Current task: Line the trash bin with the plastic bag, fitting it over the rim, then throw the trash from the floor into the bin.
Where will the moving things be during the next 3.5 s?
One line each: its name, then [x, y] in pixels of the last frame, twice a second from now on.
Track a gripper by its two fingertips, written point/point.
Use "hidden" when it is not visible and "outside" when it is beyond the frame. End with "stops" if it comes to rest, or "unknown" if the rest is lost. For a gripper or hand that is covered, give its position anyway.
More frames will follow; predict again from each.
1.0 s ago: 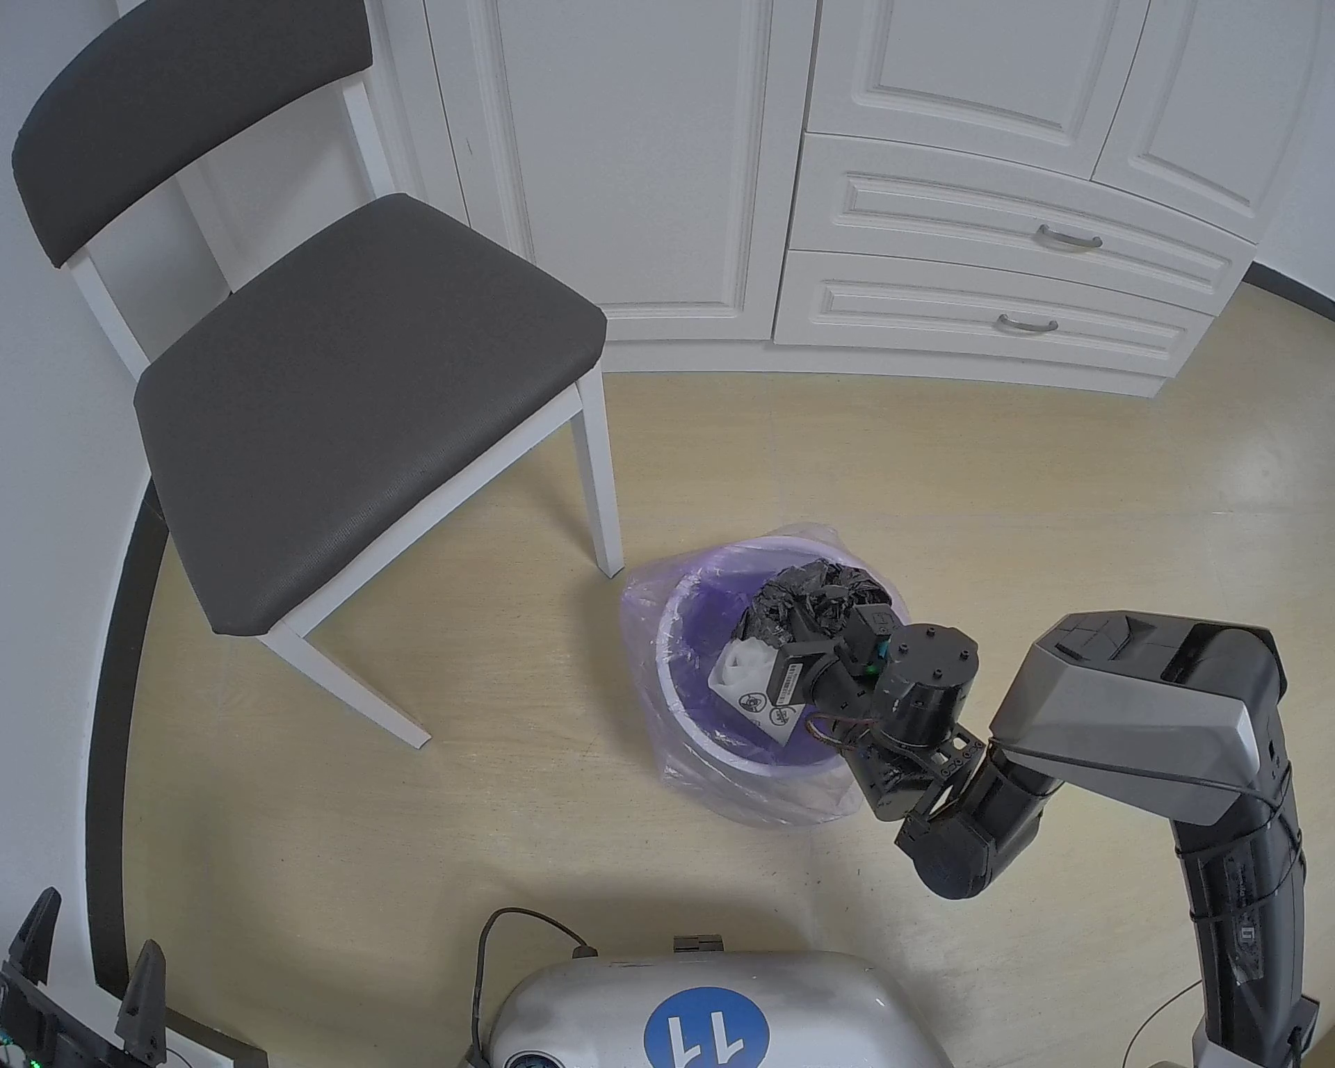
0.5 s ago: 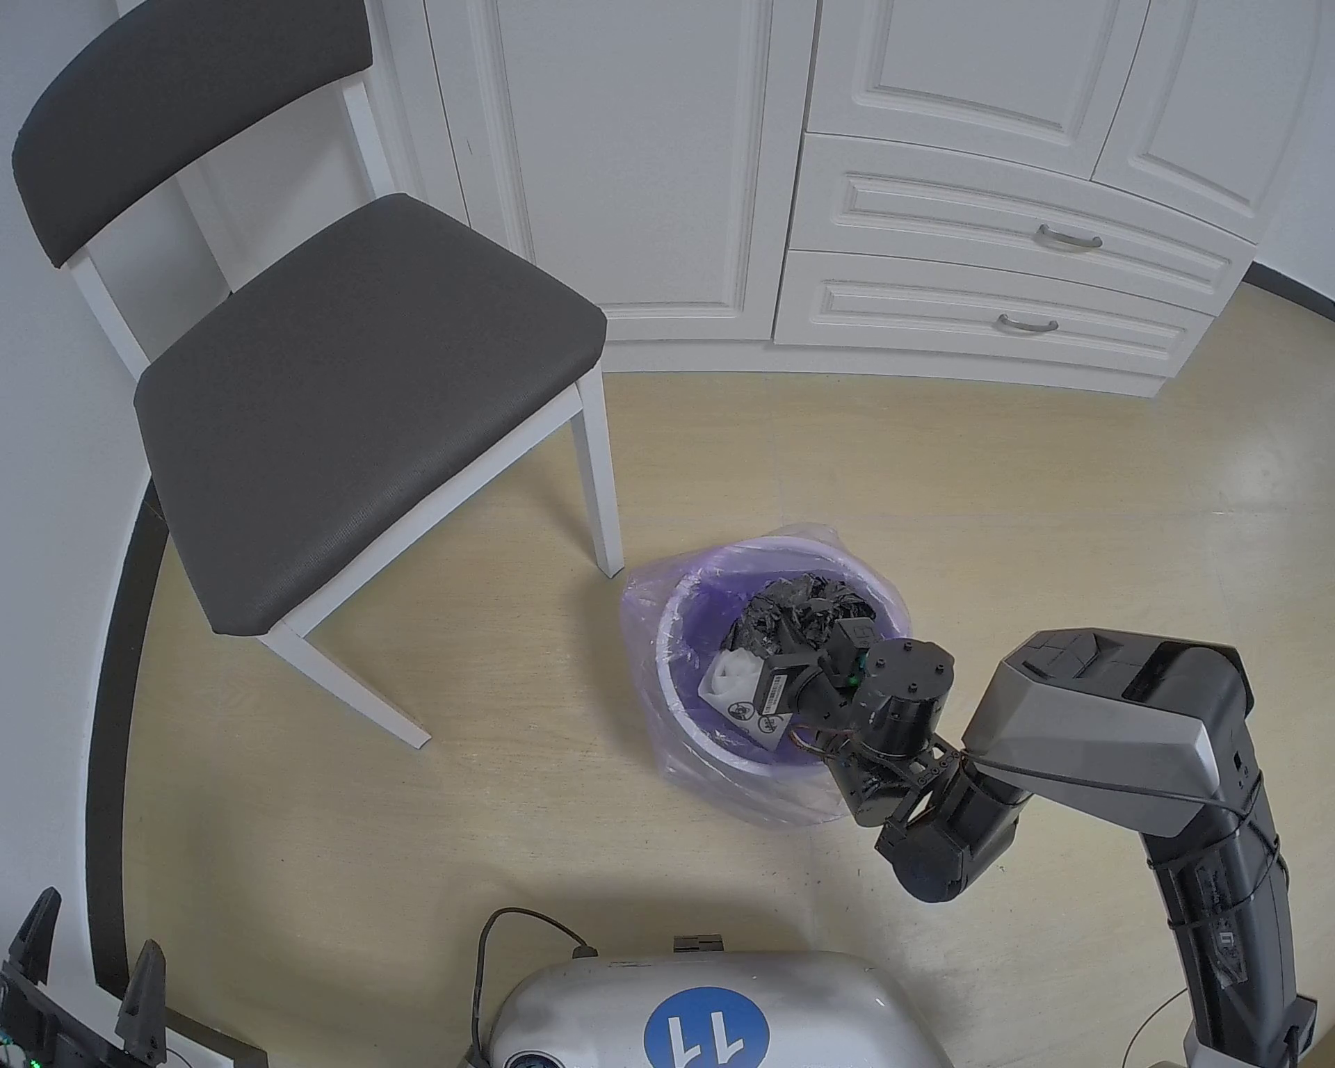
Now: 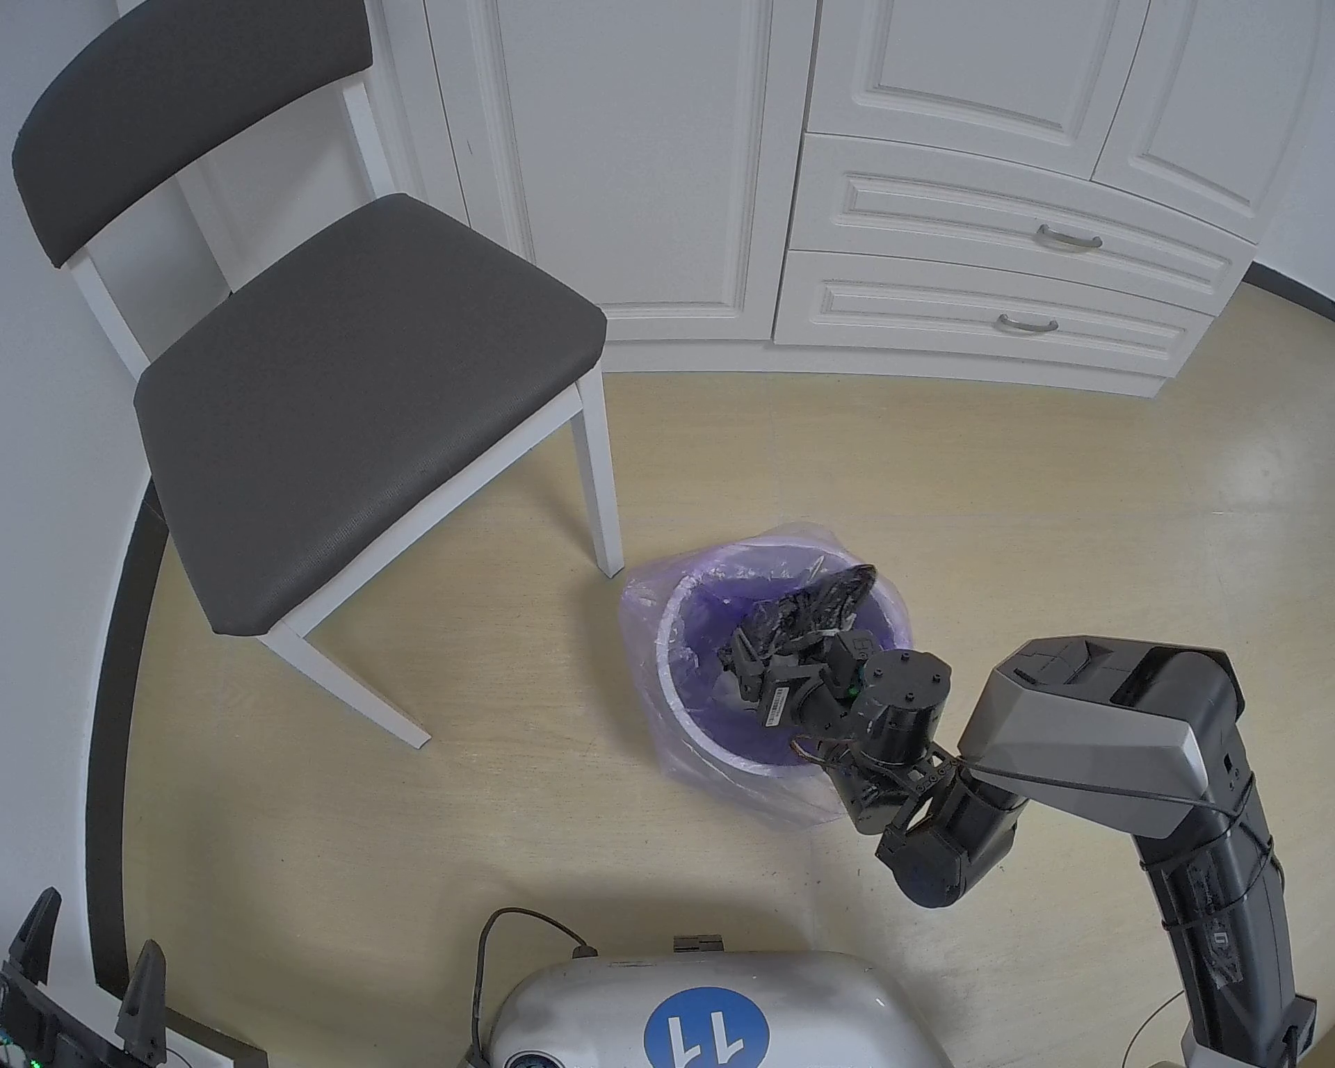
crumpled black plastic bundle: [793, 626] [772, 634] [754, 638] stops
robot's left gripper: [60, 898]/[157, 948] [60, 898]/[157, 948] [60, 898]/[157, 948] [60, 898]/[156, 948] [16, 855]/[101, 907] [31, 879]/[122, 918] [36, 883]/[128, 924] [59, 898]/[156, 947]
robot's right gripper: [740, 636]/[837, 628] [744, 627]/[843, 619] [822, 597]/[925, 585] [1076, 511]/[1164, 518] outside outside outside [1265, 886]/outside

